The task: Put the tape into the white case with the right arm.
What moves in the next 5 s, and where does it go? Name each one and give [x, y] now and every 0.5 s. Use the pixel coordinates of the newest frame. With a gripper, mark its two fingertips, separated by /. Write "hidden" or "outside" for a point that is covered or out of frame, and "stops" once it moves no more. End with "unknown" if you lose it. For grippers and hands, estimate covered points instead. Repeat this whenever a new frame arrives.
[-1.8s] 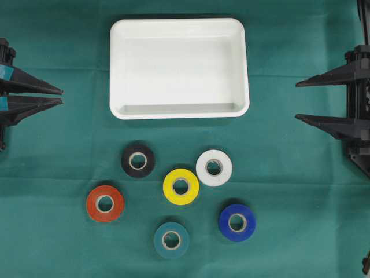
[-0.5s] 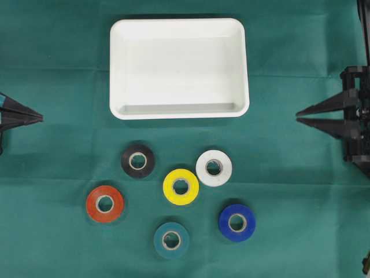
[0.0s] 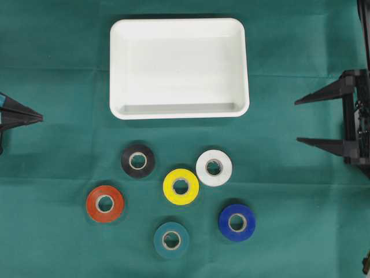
robot's right gripper: [303, 142]/[300, 103] [310, 167]/[301, 129] [298, 169]/[290, 132] [252, 180]/[244, 143] [178, 195]/[170, 159] [130, 221]/[121, 185] [114, 233]/[106, 198] [116, 233]/[109, 199] [112, 235]/[107, 202] [110, 222]/[109, 213] [111, 217]/[110, 212]

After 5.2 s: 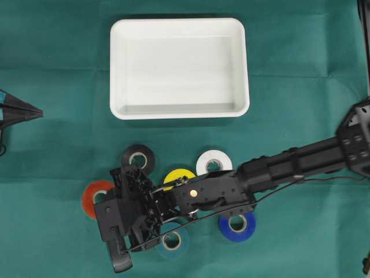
red tape roll: [101, 200] [99, 172] [100, 141] [116, 94] [131, 47] [141, 47] [145, 53] stops
robot's right gripper: [110, 213]/[109, 209] [107, 202]/[106, 198] [103, 153]/[103, 149] [108, 79]/[109, 75] [131, 61]/[133, 57] [144, 56]/[145, 52] [142, 67]/[151, 44] [201, 70]/[209, 46] [256, 88]/[263, 64] [281, 102]/[287, 77] [291, 147]/[289, 120]

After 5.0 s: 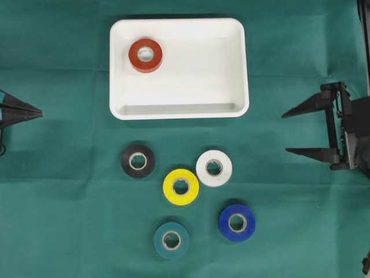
yellow tape roll: [181, 186] [181, 186] [181, 186] [181, 186] [181, 186] [181, 186] [181, 186] [181, 186] [181, 185] [179, 180] [176, 173]
robot's right gripper: [291, 147]/[289, 120] [304, 163]/[298, 137] [298, 169]/[292, 143] [262, 189]/[253, 163] [209, 203]/[201, 177] [192, 211]/[184, 185] [193, 209]/[185, 185] [193, 207]/[186, 184] [189, 197]/[187, 192] [188, 196]/[187, 191] [187, 189]/[186, 184]

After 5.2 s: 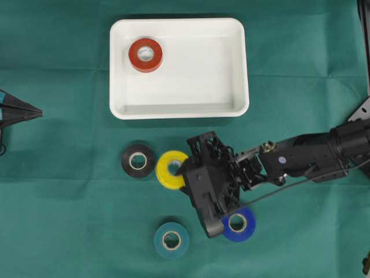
yellow tape roll: [175, 170] [170, 118] [178, 70] [183, 53] [183, 56] stops
robot's right gripper: [185, 184]/[184, 179] [176, 131]/[176, 127] [182, 73]/[183, 69] [185, 60]/[186, 56] [182, 70]/[189, 44] [200, 76]/[208, 50] [246, 95]/[252, 68] [272, 104]/[277, 78] [271, 121]/[274, 94] [284, 159]/[280, 131] [288, 167]/[282, 140]

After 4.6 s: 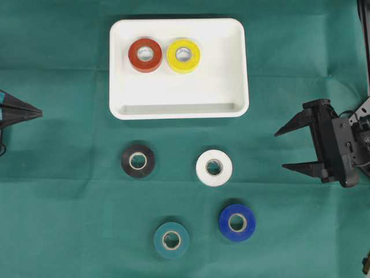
white tape roll: [214, 168] [214, 168] [214, 168] [214, 168] [214, 168] [214, 168] [214, 167] [212, 162] [208, 157] [209, 117] [219, 70]
robot's right gripper: [287, 164]/[282, 136] [285, 172]/[278, 145] [252, 181]/[246, 158] [225, 188]/[219, 166] [226, 188]/[219, 166] [224, 190]/[218, 169] [220, 181]/[219, 176] [221, 178]/[219, 173] [219, 174]/[218, 169] [214, 133]/[214, 128] [221, 85]/[222, 80]

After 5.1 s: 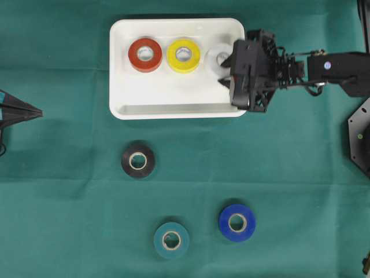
white tape roll: [221, 61] [219, 66] [216, 70] stops
robot's right gripper: [224, 77]/[225, 73] [223, 68]/[225, 63] [228, 83]/[236, 55] [267, 95]/[275, 67] [290, 105]/[297, 77] [291, 139]/[290, 109] [302, 173]/[293, 144] [309, 188]/[296, 159] [306, 200]/[290, 172] [279, 228]/[260, 204] [259, 246]/[239, 223]

